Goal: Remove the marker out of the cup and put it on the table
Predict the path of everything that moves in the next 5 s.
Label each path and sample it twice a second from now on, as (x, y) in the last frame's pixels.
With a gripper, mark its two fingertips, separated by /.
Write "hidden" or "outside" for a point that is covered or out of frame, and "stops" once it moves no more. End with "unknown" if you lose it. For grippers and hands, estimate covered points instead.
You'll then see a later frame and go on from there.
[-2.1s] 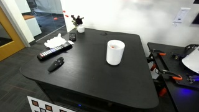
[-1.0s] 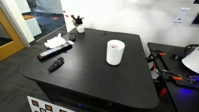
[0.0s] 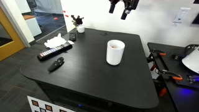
gripper: (111, 13)/(122, 19) (114, 24)/(127, 30) (116, 28)/(130, 34) (116, 28)/(129, 34) (118, 35)/(125, 39) (115, 40)/(122, 44) (114, 43)/(119, 47) (112, 44)/(118, 48) (110, 47)/(115, 50) (111, 49)/(113, 51) (111, 48)/(113, 50)

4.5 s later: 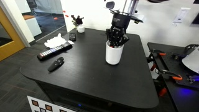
red and white marker: (113, 54) (113, 53) (115, 40) (115, 23) (116, 12) (117, 17) (113, 26) (109, 33) (108, 37) (106, 40) (105, 41)
gripper: (111, 49)/(113, 51) (111, 47)/(113, 49) (112, 36)/(115, 38) (113, 13)/(116, 15) (115, 1)/(116, 2) (115, 10)/(116, 11) (111, 22)/(111, 23) (106, 28)/(106, 30) (104, 34)/(104, 35) (103, 34)/(102, 37) (103, 25)/(101, 30)

